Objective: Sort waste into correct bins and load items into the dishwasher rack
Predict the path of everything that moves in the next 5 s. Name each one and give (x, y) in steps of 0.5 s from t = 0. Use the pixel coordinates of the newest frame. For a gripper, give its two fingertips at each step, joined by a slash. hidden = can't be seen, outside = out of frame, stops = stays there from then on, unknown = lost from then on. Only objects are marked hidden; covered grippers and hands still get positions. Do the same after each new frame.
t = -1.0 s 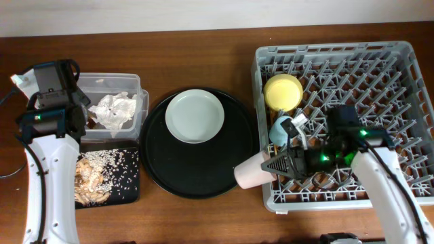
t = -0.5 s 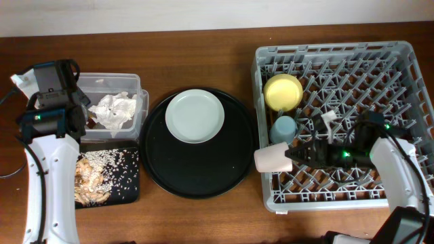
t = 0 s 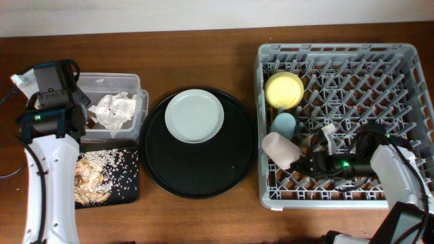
pink cup: (281, 150) (283, 161) (283, 166) stops
pale grey plate: (195, 116) (195, 116) (195, 116) (195, 116) (271, 91) (347, 66) (326, 103) (318, 118) stops
robot's right gripper: (292, 166)/(292, 166) (315, 143)/(331, 150) (320, 124)/(333, 139) (209, 123)/(240, 114) (214, 116)/(225, 114) (362, 79)/(363, 79) (321, 99)/(355, 92) (290, 88)/(328, 79) (391, 124)/outside (316, 143)/(358, 140) (300, 151)/(336, 146)

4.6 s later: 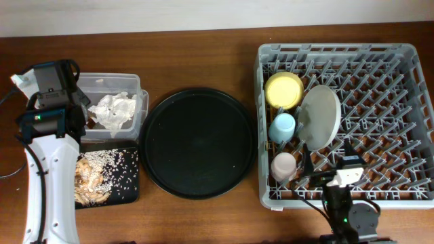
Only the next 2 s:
robot's left gripper: (29, 122)/(63, 96) (29, 122)/(63, 96) (22, 122)/(57, 94) outside/(32, 155) (91, 160)/(124, 149)

